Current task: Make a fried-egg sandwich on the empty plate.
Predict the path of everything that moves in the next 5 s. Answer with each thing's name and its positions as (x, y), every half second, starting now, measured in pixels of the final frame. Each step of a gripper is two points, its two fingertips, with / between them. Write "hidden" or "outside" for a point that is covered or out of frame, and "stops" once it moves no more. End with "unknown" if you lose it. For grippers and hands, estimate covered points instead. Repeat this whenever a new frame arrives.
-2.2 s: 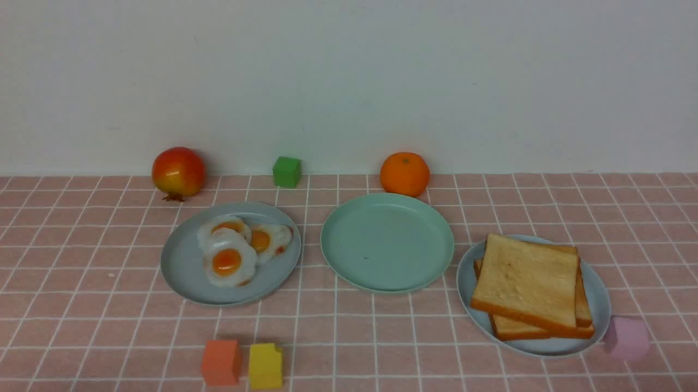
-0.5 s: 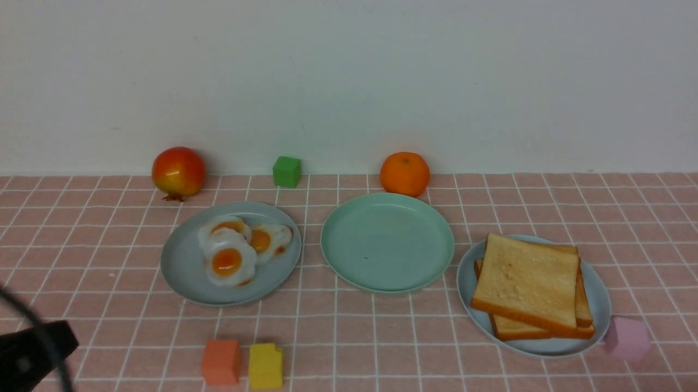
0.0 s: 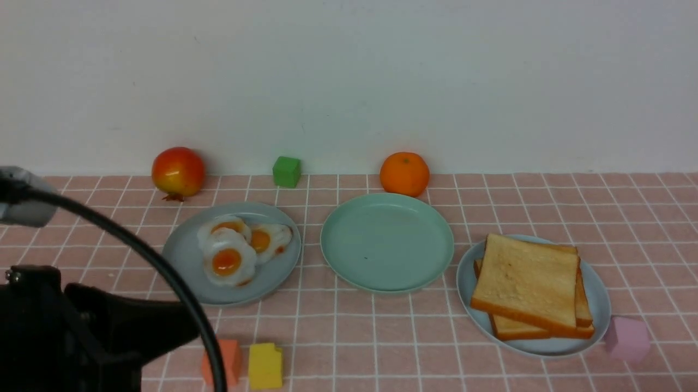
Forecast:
slice of toast: (526, 283) (526, 283) (526, 283) (526, 283) (526, 283) (526, 283) (526, 283) (526, 282) (527, 282) (541, 279) (499, 250)
robot's left gripper: (189, 313)/(190, 313) (196, 310)/(197, 311) (194, 326)/(195, 327) (163, 370)/(164, 371) stops
robot's right gripper: outside outside (685, 299)/(687, 298) (526, 328)/(541, 304) (499, 328)/(517, 288) (505, 317)/(513, 295) (503, 316)/(510, 296) (503, 314)/(510, 295) (503, 317)/(507, 304) (516, 297)/(518, 293) (497, 266)/(499, 261)

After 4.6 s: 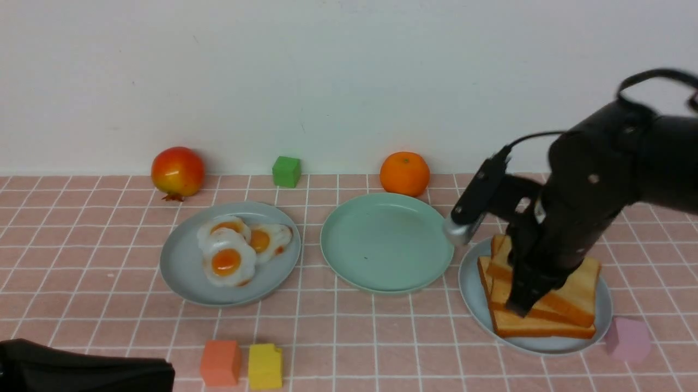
slice of toast: (544, 279) (487, 243) (427, 241) (388, 240) (385, 242) stops
robot's left gripper: (160, 375)/(161, 376) (159, 366)/(160, 367) (158, 360)/(159, 361) (158, 355)/(159, 356) (158, 356)/(159, 357) (168, 334)/(170, 335) (241, 286)/(242, 286) (198, 238)/(199, 238) (208, 220)/(224, 223) (216, 226)/(235, 232) (220, 228)/(232, 232)
robot's right gripper: (521, 286)/(523, 282) (462, 255)/(464, 249) (388, 244)/(389, 239) (372, 261)/(373, 257) (364, 264)/(372, 233) (459, 241)/(483, 216) (643, 379)/(644, 377) outside (658, 383)/(660, 380) (648, 380)/(650, 377) (641, 387)/(644, 383)

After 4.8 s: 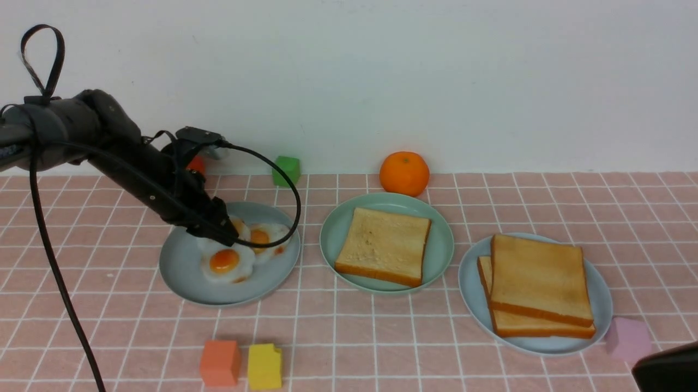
robot's left gripper: (219, 230)/(236, 236) (215, 214)/(231, 221) (215, 225)/(235, 233) (222, 228)/(231, 232) (210, 224)/(227, 232) (208, 230)/(226, 236) (211, 242)/(229, 248) (215, 244)/(223, 247) (216, 227)/(217, 227) (214, 229)/(234, 236) (215, 237)/(234, 245)
robot's right gripper: (643, 386)/(646, 382) (640, 386)/(643, 382) (635, 380)/(639, 374) (635, 380)/(639, 374) (635, 381)/(640, 373) (634, 380)/(639, 372) (632, 376)/(637, 368) (630, 376)/(636, 367) (628, 380)/(634, 370) stops

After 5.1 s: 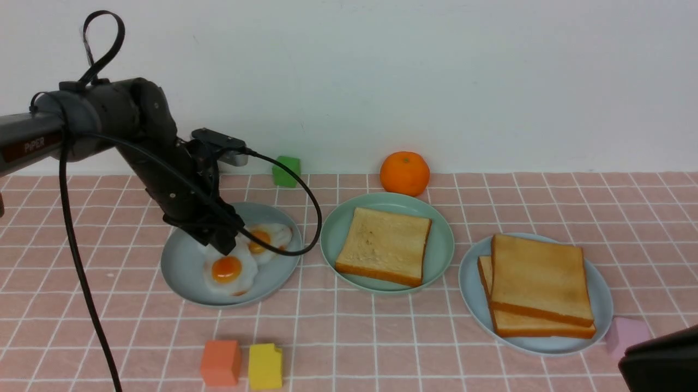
fried egg: (230, 267) (231, 268) (232, 269) (238, 269) (203, 211) (204, 253) (203, 253) (202, 252) (201, 248) (204, 237) (288, 207)
robot's left gripper: (214, 237)/(234, 245) (215, 241)/(235, 249) (217, 246)/(236, 254) (221, 243)/(227, 246) (221, 195)/(222, 195) (214, 205)/(215, 206) (214, 242)/(238, 255) (204, 251)/(236, 268) (213, 251)/(228, 257) (214, 242)/(218, 244) (243, 206)/(247, 207)
robot's right gripper: (628, 382)/(633, 370) (628, 382)/(633, 370) (628, 382)/(633, 370) (628, 382)/(633, 370) (632, 375)/(637, 363) (632, 377)/(638, 365) (633, 379)/(639, 366) (634, 381)/(640, 369) outside/(637, 380) outside/(636, 383) (641, 375)/(647, 363)

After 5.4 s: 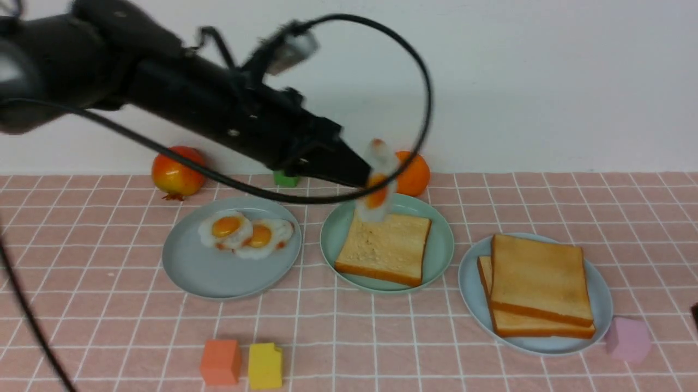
fried egg: (376, 182) (412, 216) (399, 224) (414, 217) (394, 234) (385, 240) (378, 244) stops
robot's left gripper: (366, 171)/(369, 171) (409, 204)/(412, 204) (396, 212)/(399, 211) (408, 203)/(411, 202) (386, 220)/(389, 219) (365, 224)/(381, 222) (337, 232)/(364, 229) (354, 140)/(355, 140) (251, 309)/(252, 310) outside outside
robot's right gripper: (696, 323)/outside outside outside outside outside outside outside (632, 313)/(642, 307) (551, 323)/(565, 305) (523, 337)/(531, 304) (517, 316)/(525, 285)

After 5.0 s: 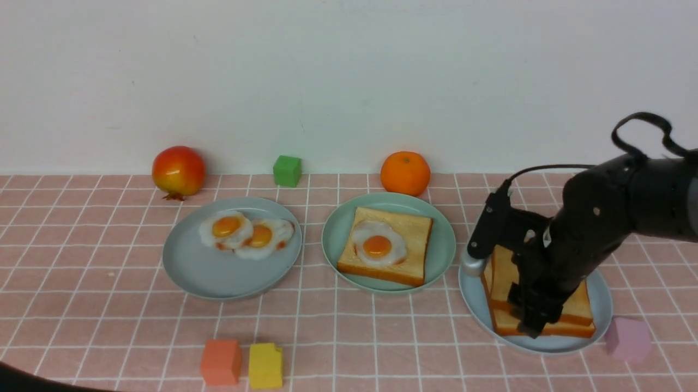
slice of toast: (540, 279) (536, 260) (533, 239) (419, 224) (391, 232) stops
robot's right gripper: (517, 318)/(525, 286) (516, 313)/(521, 291) (523, 277)/(526, 266) (387, 229)/(392, 219) (366, 251)/(369, 242) (367, 254)/(371, 242) (360, 201)/(386, 167) (513, 289)/(513, 289) (533, 311)/(534, 311) (669, 280)/(669, 280) outside

